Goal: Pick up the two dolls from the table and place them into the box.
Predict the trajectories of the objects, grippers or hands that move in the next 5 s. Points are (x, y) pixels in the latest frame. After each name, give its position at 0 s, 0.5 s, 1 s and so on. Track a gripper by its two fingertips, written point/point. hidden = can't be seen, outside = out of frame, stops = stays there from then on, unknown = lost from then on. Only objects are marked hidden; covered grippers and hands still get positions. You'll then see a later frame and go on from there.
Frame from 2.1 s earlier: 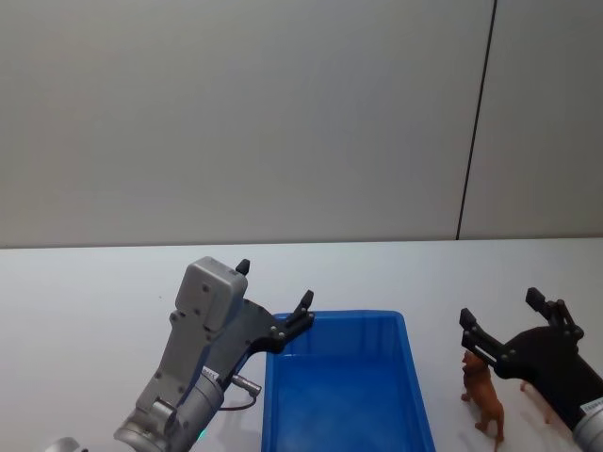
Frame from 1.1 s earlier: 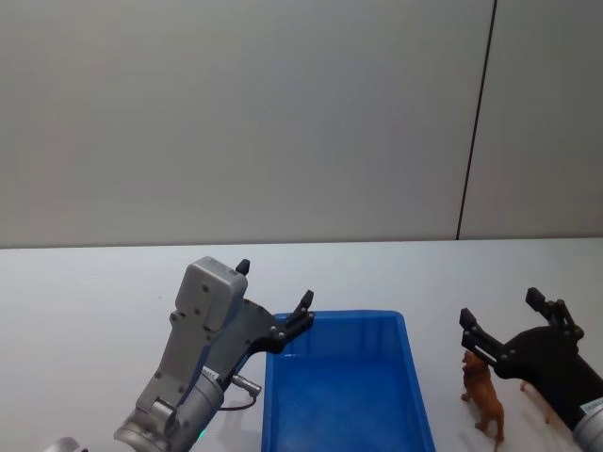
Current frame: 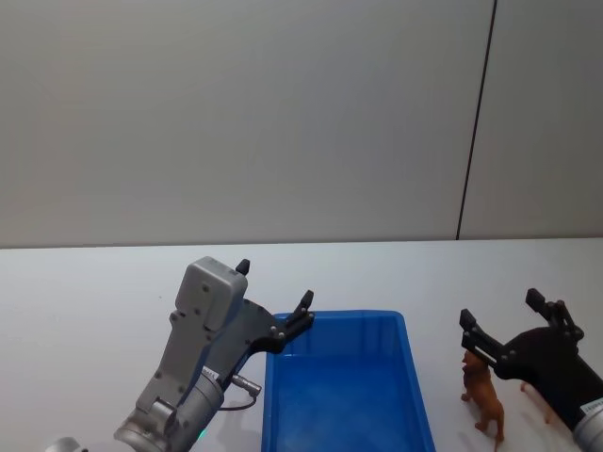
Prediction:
pink toy pig: (551, 395) (551, 395) (551, 395) (551, 394) (551, 394) (546, 388) (525, 359) (504, 330) (443, 328) (343, 392) (322, 403)
right gripper: (465, 313)/(531, 292) (480, 330)/(546, 314) (515, 352)/(584, 340) (520, 369)/(581, 358) (525, 385)/(578, 376) (526, 393)/(571, 385) (510, 365)/(548, 357) (494, 338)/(525, 329) (442, 325)/(470, 314) (370, 342)/(407, 325) (352, 351)/(403, 329)

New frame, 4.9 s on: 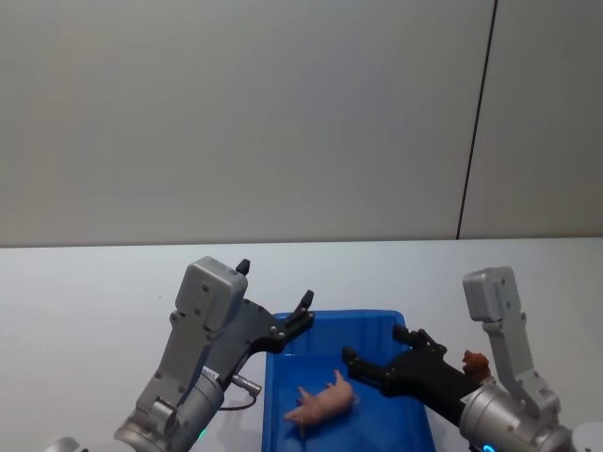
brown toy lion: (483, 395) (483, 395) (483, 395) (483, 395) (483, 395) (471, 374) (457, 347) (425, 328) (380, 359) (365, 415) (365, 415)
right gripper: (347, 351)/(398, 330) (381, 350)/(435, 328) (429, 353)/(488, 333) (458, 383)/(520, 367) (476, 409)/(523, 400) (469, 393)/(505, 383) (456, 367)/(483, 354) (427, 347)/(448, 332) (382, 344)/(411, 325) (380, 350)/(426, 325) (420, 346)/(479, 325)

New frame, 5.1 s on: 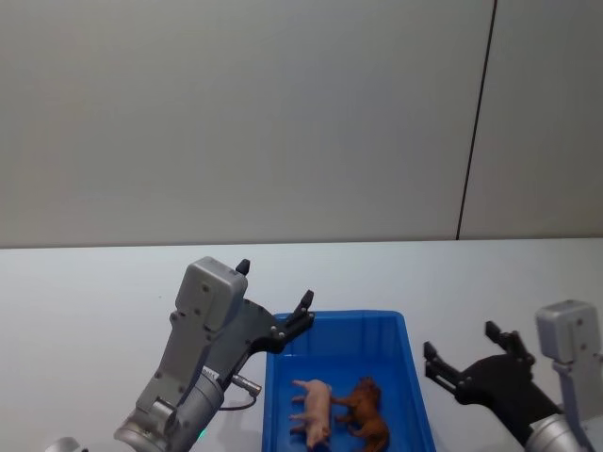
round blue toy: hidden hidden hidden (167, 432) (167, 432) (167, 432) (167, 432) (179, 405) (195, 371) (242, 333) (284, 391)
left gripper: (246, 262)/(310, 293) (243, 263)/(307, 294) (215, 280)/(280, 306) (180, 327)/(244, 349) (156, 364)/(218, 383) (139, 395)/(197, 410) (151, 413)/(187, 422) (168, 392)/(193, 399) (183, 361)/(203, 368) (230, 323)/(249, 331) (295, 296)/(323, 316)
right gripper: (428, 346)/(490, 325) (462, 342)/(528, 327) (470, 342)/(537, 327) stops

